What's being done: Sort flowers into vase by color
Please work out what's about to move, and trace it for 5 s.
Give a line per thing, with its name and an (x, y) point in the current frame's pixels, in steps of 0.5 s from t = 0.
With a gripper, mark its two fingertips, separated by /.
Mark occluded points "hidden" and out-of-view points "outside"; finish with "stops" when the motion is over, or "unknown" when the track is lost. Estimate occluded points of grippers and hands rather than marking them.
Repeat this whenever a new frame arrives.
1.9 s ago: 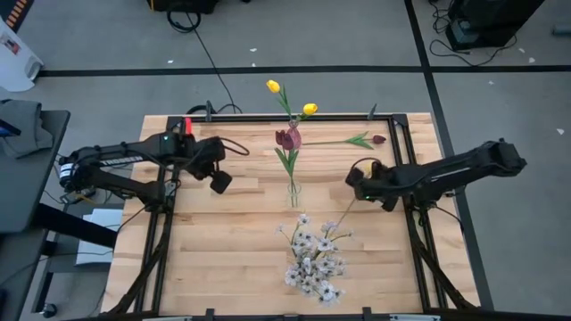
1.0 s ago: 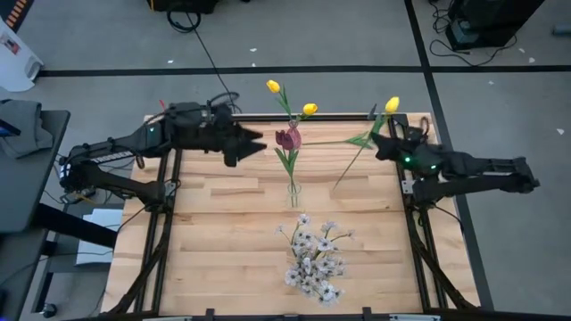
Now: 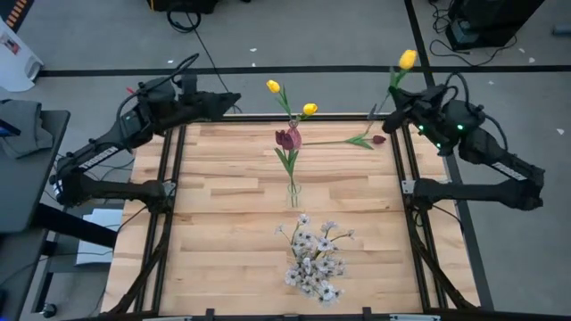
yellow tulip: (392, 89) (363, 65) (350, 53) (336, 54) (319, 56) (307, 61) (308, 62) (319, 54) (324, 61) (332, 71) (325, 82)
robot's left gripper: (233, 94)/(241, 95) (233, 102)/(240, 104) (233, 102)/(240, 104) (232, 101)/(240, 103) (233, 102)/(240, 104) (233, 102)/(241, 105) (233, 102)/(241, 105) (233, 102)/(241, 105) (234, 102)/(241, 105) (237, 103)/(244, 106) (245, 107)/(253, 110)
robot's right gripper: (390, 88)/(390, 88) (361, 67)/(361, 67) (347, 56)/(347, 55) (335, 55)/(335, 55) (315, 51)/(315, 51) (306, 62)/(306, 61) (303, 71)/(303, 70) (317, 57)/(317, 57) (323, 61)/(323, 61) (329, 73)/(329, 72) (323, 82)/(323, 81)

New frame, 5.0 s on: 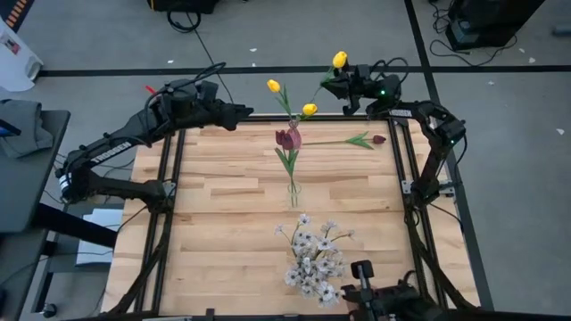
yellow tulip: (325, 82) (315, 90) (305, 102) (303, 107) stops
robot's left gripper: (245, 107)/(253, 110) (246, 106)/(254, 111) (246, 106)/(254, 111) (247, 107)/(254, 112) (247, 105)/(254, 111) (247, 105)/(254, 111) (245, 104)/(253, 109) (225, 137)/(237, 139) (203, 144)/(218, 148) (204, 139)/(214, 151) (206, 144)/(215, 156)
robot's right gripper: (323, 82)/(323, 81) (314, 91)/(314, 90) (304, 104)/(304, 103) (303, 106)/(301, 102) (308, 105)/(304, 95) (318, 98)/(314, 87) (323, 85)/(321, 80) (323, 85)/(323, 87) (343, 95)/(351, 102) (343, 111)/(352, 116) (352, 136)/(359, 128)

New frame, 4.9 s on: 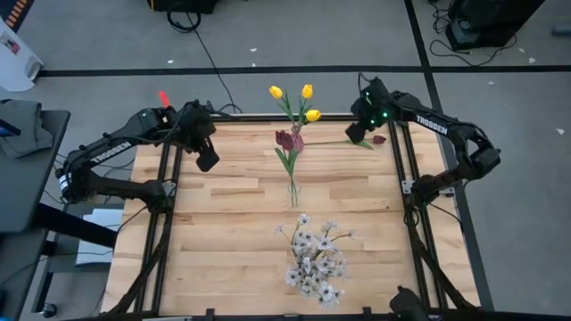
dark purple tulip: (352, 141) (352, 141) (352, 141) (352, 141) (352, 141) (352, 141) (352, 141) (357, 136) (362, 126) (366, 103) (366, 73)
robot's left gripper: (206, 142)/(215, 155) (209, 145)/(219, 156) (214, 144)/(224, 154) (215, 144)/(224, 155) (220, 148)/(228, 159) (223, 154)/(231, 166) (223, 157)/(231, 169) (223, 159)/(231, 171) (223, 158)/(231, 171) (223, 157)/(231, 170) (226, 144)/(235, 158)
robot's right gripper: (345, 133)/(353, 127) (366, 150)/(373, 142) (348, 128)/(351, 117) (359, 137)/(360, 126) (355, 142)/(355, 133) (351, 149)/(352, 141) (352, 145)/(354, 141) (358, 144)/(358, 144) (364, 127)/(364, 127) (367, 100)/(367, 100) (368, 70)/(368, 70)

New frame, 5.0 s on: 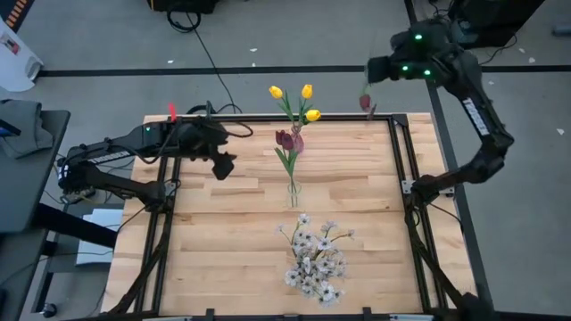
dark purple tulip: (366, 73) (359, 46) (330, 32) (295, 94) (276, 134) (275, 148) (269, 165) (265, 169) (263, 168) stops
robot's left gripper: (226, 144)/(235, 158) (244, 98)/(255, 116) (231, 63)/(246, 81) (230, 53)/(247, 70) (249, 89)/(257, 102) (249, 116)/(257, 127) (254, 122)/(261, 133) (253, 124)/(257, 131) (253, 134)/(256, 138) (255, 142)/(257, 146) (254, 140)/(256, 144)
robot's right gripper: (368, 70)/(368, 70) (363, 39)/(363, 39) (340, 19)/(340, 19) (289, 93)/(288, 94) (278, 117)/(278, 117) (273, 139)/(273, 139) (269, 157)/(269, 157) (265, 161)/(265, 162) (263, 159)/(263, 159) stops

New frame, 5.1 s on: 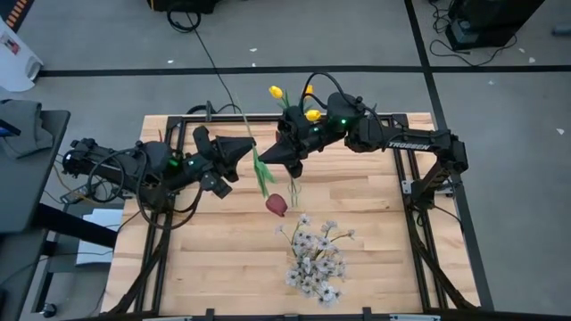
dark purple tulip: (260, 167) (260, 164) (258, 156) (246, 141) (212, 110) (223, 107) (268, 126) (279, 138) (280, 148) (283, 154) (290, 162)
robot's left gripper: (254, 140)/(256, 143) (254, 140)/(255, 141) (251, 134)/(252, 135) (243, 123)/(243, 124) (221, 109)/(222, 109) (231, 120)/(232, 120) (272, 140)/(272, 140) (294, 154)/(294, 154) (283, 158)/(283, 159) (283, 161)/(284, 162) (293, 168)/(293, 169)
robot's right gripper: (261, 159)/(261, 159) (260, 158)/(260, 158) (260, 146)/(260, 152) (266, 121)/(263, 132) (292, 79)/(284, 86) (342, 38)/(333, 37) (371, 45)/(360, 39) (379, 39)/(370, 33) (388, 29)/(380, 24) stops

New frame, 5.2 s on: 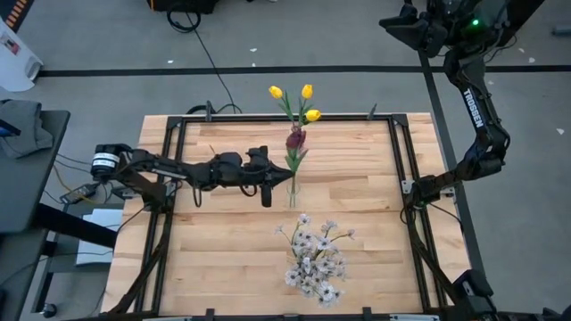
dark purple tulip: (294, 165) (297, 169) (299, 173) (302, 177) stops
robot's left gripper: (294, 173)/(294, 173) (293, 179)/(293, 181) (293, 170)/(295, 183) (253, 153)/(258, 169) (227, 148)/(232, 164) (209, 147)/(213, 164) (206, 159)/(210, 175) (223, 170)/(225, 186) (227, 175)/(229, 191) (230, 179)/(232, 195) (230, 179)/(232, 194)
robot's right gripper: (387, 29)/(380, 22) (387, 30)/(380, 22) (387, 29)/(380, 21) (387, 15)/(382, 10) (355, 72)/(362, 66) (328, 131)/(331, 119) (365, 146)/(367, 135) (355, 170)/(356, 158) (355, 182)/(355, 170) stops

